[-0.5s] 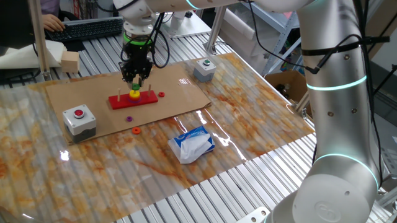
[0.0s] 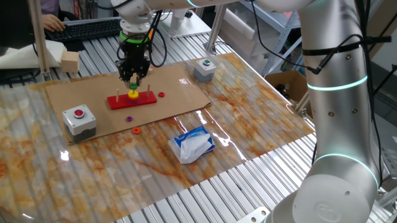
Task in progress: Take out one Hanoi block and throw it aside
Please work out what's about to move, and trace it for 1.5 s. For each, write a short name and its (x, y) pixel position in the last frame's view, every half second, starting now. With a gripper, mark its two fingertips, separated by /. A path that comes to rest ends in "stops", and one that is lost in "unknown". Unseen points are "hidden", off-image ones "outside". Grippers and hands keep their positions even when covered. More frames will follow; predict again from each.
green ring block: (133, 86) (135, 84) (140, 86) (141, 89)
gripper: (128, 87)/(136, 85) (132, 85)/(139, 83) (136, 89)/(144, 87) (137, 90)/(144, 88)

